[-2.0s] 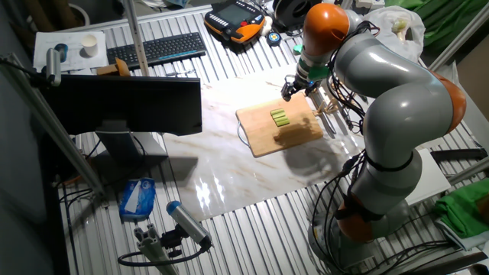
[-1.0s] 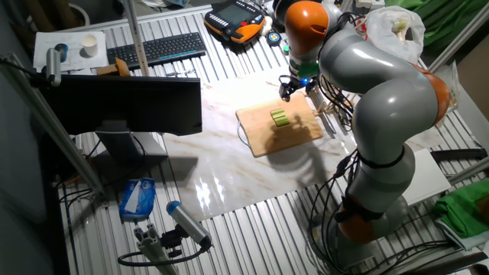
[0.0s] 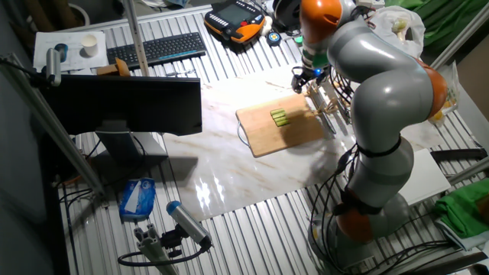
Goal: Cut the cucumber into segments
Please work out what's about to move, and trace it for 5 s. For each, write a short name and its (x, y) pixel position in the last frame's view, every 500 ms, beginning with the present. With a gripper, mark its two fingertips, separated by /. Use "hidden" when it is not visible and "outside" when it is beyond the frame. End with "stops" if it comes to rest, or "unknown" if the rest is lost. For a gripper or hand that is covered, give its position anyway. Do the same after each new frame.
robot gripper: (298, 93)/(319, 87) (303, 95)/(323, 90) (310, 96)/(329, 90) (319, 95)/(334, 89) stops

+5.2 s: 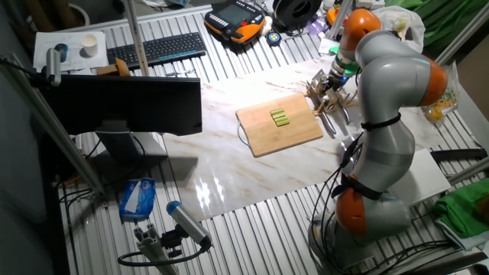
steel kitchen knife: (329, 95) (329, 95) (329, 95) (329, 95) (328, 95) (329, 93) (332, 91) (335, 88) (335, 84) (328, 88) (318, 94)
robot gripper: (322, 94)/(335, 90) (322, 90)/(332, 87) (321, 89)/(330, 86) (322, 89)/(328, 87) (322, 88)/(325, 87) (323, 87)/(326, 86) (327, 84)/(330, 83) (330, 81)/(334, 79) (330, 77)/(333, 76) (324, 80)/(327, 78) (315, 85)/(318, 84)

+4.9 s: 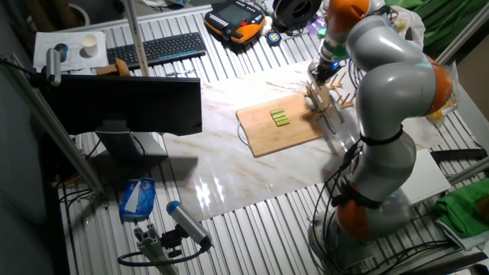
steel kitchen knife: (320, 93) (311, 100) (302, 106) (293, 112) (290, 114) (288, 114) stops
robot gripper: (317, 84)/(320, 82) (307, 90)/(310, 89) (297, 97)/(300, 95) (287, 103)/(290, 102) (285, 104)/(288, 103) (283, 105)/(286, 104) (283, 108)/(286, 106) stops

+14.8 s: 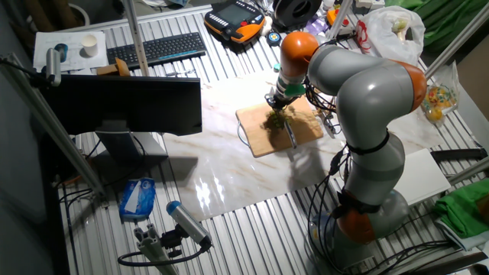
steel kitchen knife: (280, 120) (280, 121) (280, 122) (280, 122) (280, 123) (280, 122) (281, 122) (285, 118) (289, 115) (296, 110) (313, 98)
robot gripper: (275, 111)/(278, 109) (276, 112)/(279, 110) (276, 112)/(279, 110) (275, 113)/(278, 112) (275, 114)/(278, 112) (275, 113)/(278, 112) (276, 112)/(279, 111) (281, 109)/(284, 108) (285, 106)/(288, 105) (291, 102)/(294, 100) (306, 89)/(309, 87)

